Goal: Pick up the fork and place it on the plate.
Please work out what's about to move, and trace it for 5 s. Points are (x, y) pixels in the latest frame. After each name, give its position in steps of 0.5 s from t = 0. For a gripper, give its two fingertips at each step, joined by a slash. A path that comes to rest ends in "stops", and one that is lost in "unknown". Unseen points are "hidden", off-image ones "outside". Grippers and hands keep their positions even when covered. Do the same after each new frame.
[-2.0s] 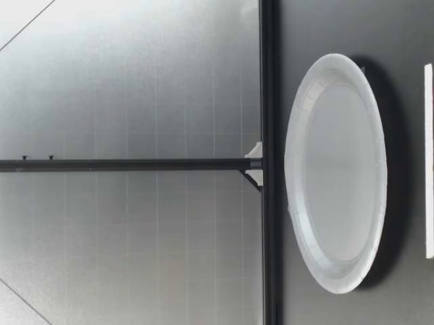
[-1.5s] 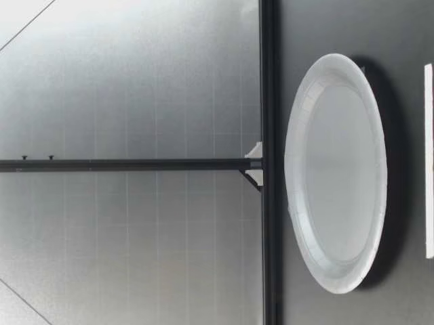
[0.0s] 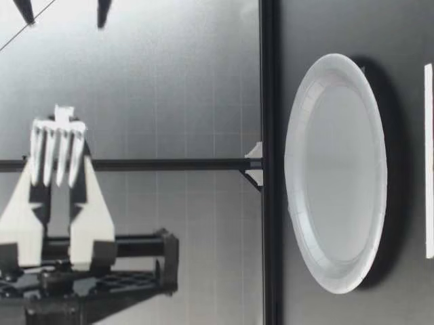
silver fork: (60, 136) (66, 115) (70, 112) (66, 98) (33, 87) (138, 41) (218, 22) (280, 21) (322, 21) (333, 25) (336, 28)
left gripper: (52, 116)/(73, 118) (60, 97)/(83, 100) (65, 94)/(88, 97) (65, 89)/(93, 92) (26, 113)/(117, 118) (84, 208)/(113, 197) (106, 243)/(113, 225) (104, 238)/(115, 219) (111, 244)/(124, 220) (131, 259)/(139, 231) (141, 264)/(146, 234)
right gripper: (31, 24)/(100, 28) (39, 83)/(111, 89) (68, 91)/(109, 100) (75, 95)/(102, 104) (53, 87)/(80, 94) outside outside outside outside outside outside

